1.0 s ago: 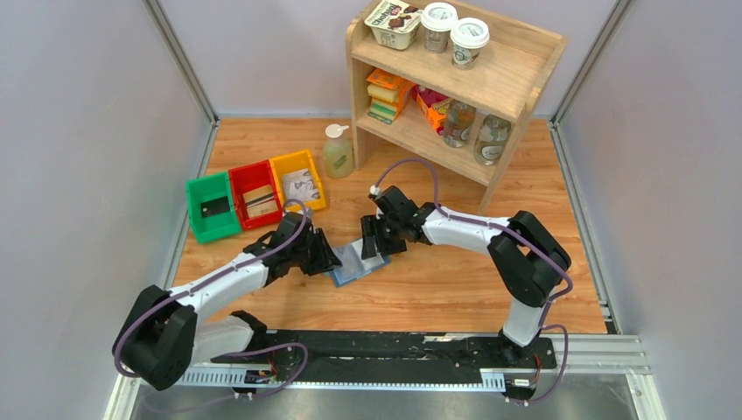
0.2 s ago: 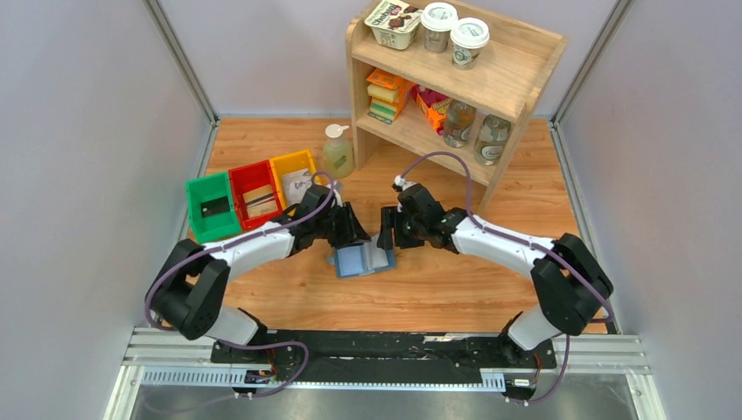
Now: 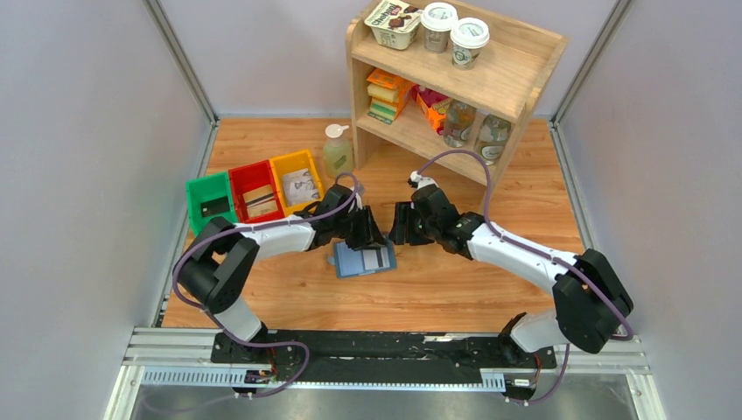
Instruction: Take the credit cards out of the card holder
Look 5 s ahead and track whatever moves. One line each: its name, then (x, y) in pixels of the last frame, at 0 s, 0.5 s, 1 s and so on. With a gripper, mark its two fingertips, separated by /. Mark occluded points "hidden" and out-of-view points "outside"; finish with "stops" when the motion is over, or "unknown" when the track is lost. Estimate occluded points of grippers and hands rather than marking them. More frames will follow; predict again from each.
silver credit card with black stripe: (374, 254) (374, 254) (374, 254) (374, 253) (374, 253) (373, 253) (365, 255) (357, 258) hidden hidden hidden
robot's left gripper: (381, 245)/(387, 243) (362, 242)/(369, 239) (360, 249)/(369, 244) (362, 251)/(370, 246) (368, 252)/(371, 250) (371, 250)/(371, 250) (362, 253)/(362, 253) (337, 239)/(337, 239) (300, 198)/(300, 198) (300, 181)/(300, 181) (299, 183)/(303, 190)
robot's right gripper: (391, 236)/(407, 235) (383, 244)/(392, 243) (379, 250)/(384, 249) (385, 249)/(388, 249) (384, 249)/(388, 249) (384, 249)/(388, 249) (384, 249)/(387, 249) (385, 250)/(391, 250) (386, 219)/(412, 217) (429, 206)/(464, 203) (455, 209)/(492, 208)

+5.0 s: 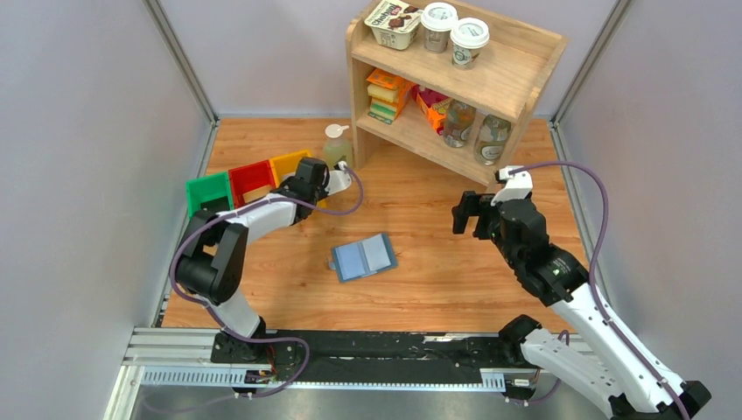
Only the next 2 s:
robot's left gripper: (298, 183)/(303, 191) (281, 167)/(296, 177) (195, 222)/(228, 214) (186, 247)/(217, 237) unknown
robot's right gripper: (455, 209)/(493, 208) (479, 201)/(519, 204) (535, 208)/(577, 225) (568, 227)/(606, 253) unknown

